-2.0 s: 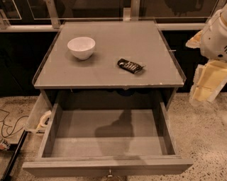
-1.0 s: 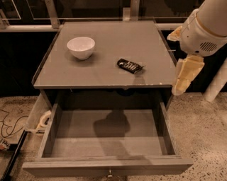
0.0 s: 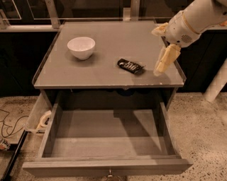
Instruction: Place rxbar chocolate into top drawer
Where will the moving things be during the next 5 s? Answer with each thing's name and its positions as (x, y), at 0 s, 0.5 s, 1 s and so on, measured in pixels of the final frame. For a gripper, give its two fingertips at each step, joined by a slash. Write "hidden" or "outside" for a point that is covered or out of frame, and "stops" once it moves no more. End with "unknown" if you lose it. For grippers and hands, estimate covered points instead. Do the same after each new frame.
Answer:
robot gripper: (157, 74)/(152, 32) (153, 74)/(150, 33) (146, 74)/(147, 39) (137, 74)/(144, 45) (132, 74)/(142, 47) (128, 73)/(142, 47) (127, 75)/(143, 49) (127, 75)/(143, 50) (127, 75)/(143, 50) (126, 77)/(139, 56) (126, 78)/(138, 58)

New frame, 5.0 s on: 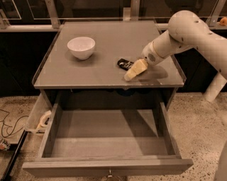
black rxbar chocolate bar: (130, 66) (130, 66) (130, 66) (130, 66) (130, 66) (130, 67) (130, 69) (134, 68) (140, 70) (143, 90) (146, 109)
robot gripper: (126, 78)/(138, 58) (126, 76)/(136, 60) (127, 74)/(134, 61) (127, 73)/(133, 62) (127, 72)/(132, 63) (128, 71)/(132, 64) (129, 72)/(132, 65) (133, 72)/(136, 63) (140, 75)/(144, 65) (143, 95)/(146, 84) (145, 115)/(149, 104)

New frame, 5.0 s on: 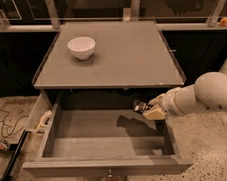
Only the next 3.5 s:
black rxbar chocolate bar: (146, 109) (145, 110) (136, 116) (128, 121) (125, 123) (123, 124) stops
robot gripper: (145, 115)/(149, 104) (143, 116)/(147, 105) (134, 122)/(138, 111) (126, 127)/(130, 116) (123, 129)/(127, 117) (121, 130)/(126, 119) (121, 130)/(126, 119) (121, 130)/(127, 116)

